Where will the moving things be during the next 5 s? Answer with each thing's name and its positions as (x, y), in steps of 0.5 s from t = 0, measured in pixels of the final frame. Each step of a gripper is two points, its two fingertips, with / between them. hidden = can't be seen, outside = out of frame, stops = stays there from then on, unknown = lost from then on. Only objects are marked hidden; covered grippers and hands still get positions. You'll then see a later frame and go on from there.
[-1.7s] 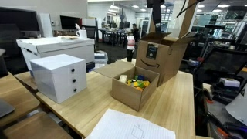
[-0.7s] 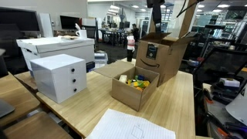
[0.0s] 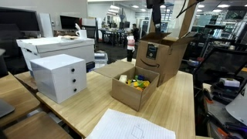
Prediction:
gripper: (158, 34)/(158, 34) (155, 39)/(155, 39) (152, 49)/(152, 51) (153, 54)/(153, 57) (150, 48)/(148, 50) (148, 38)/(144, 40) (154, 33)/(148, 35) (158, 32)/(155, 33) (159, 34)/(159, 34) (158, 36)/(158, 36) (153, 36)/(153, 36)

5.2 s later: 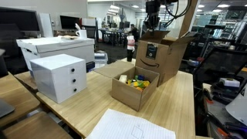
large Amazon cardboard box: (161, 57) (161, 56) (161, 56) (160, 55) (159, 54) (158, 54) (158, 53) (158, 52) stops
gripper: (152, 35)/(152, 35) (151, 32)/(150, 32) (152, 29)/(151, 29) (150, 33)/(149, 33) (145, 36)/(145, 36) (142, 32)/(142, 32) (142, 29)/(142, 29) (142, 28)/(142, 28) (140, 26)/(140, 26) (142, 24)/(142, 24) (144, 25)/(144, 25)

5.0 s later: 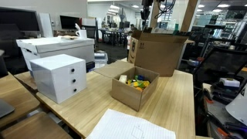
large Amazon cardboard box: (156, 52) (156, 52) (156, 52) (156, 52) (156, 52) (156, 52) (157, 53) (158, 55) (158, 56) (154, 56) (149, 56)
gripper: (144, 25)/(144, 25) (146, 23)/(146, 24) (149, 24)/(151, 25) (151, 27)/(155, 28) (152, 30)/(157, 32) (152, 34)/(155, 36) (154, 35)/(155, 36) (158, 33)/(158, 33) (161, 36)/(161, 35) (160, 36)/(160, 36) (159, 37)/(159, 36)

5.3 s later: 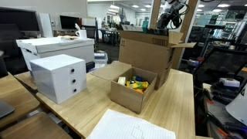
large Amazon cardboard box: (146, 56) (145, 56) (144, 56) (144, 56) (144, 55) (145, 54) (146, 55) (146, 56) (148, 56) (152, 55) (151, 56)
small open cardboard box: (132, 88) (127, 88) (124, 89) (123, 89) stops
gripper: (159, 37)/(158, 36) (158, 38)/(158, 37) (158, 38)/(158, 38) (158, 38)/(158, 37) (158, 37)/(158, 36) (158, 36)/(158, 35) (160, 37)/(160, 36) (160, 40)/(160, 39) (162, 39)/(163, 39) (166, 38)/(166, 37) (165, 40)/(168, 34)

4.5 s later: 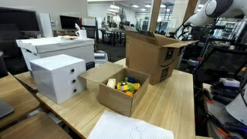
gripper: (166, 38)/(166, 37) (165, 40)/(168, 34) (164, 42)/(168, 31) (161, 33)/(163, 21) (153, 26)/(151, 16) (144, 27)/(142, 23) (144, 30)/(144, 30) (152, 32)/(152, 32) (163, 26)/(163, 26) (163, 25)/(163, 25) (151, 30)/(151, 30)

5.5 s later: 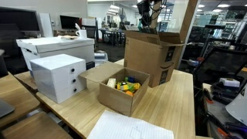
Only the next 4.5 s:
gripper: (149, 32)/(149, 32) (156, 33)/(156, 33) (160, 29)/(160, 29) (157, 31)/(157, 31) (157, 36)/(157, 36) (161, 34)/(160, 34) (165, 30)/(165, 30) (170, 30)/(170, 30) (173, 32)/(173, 32) (171, 38)/(171, 38)

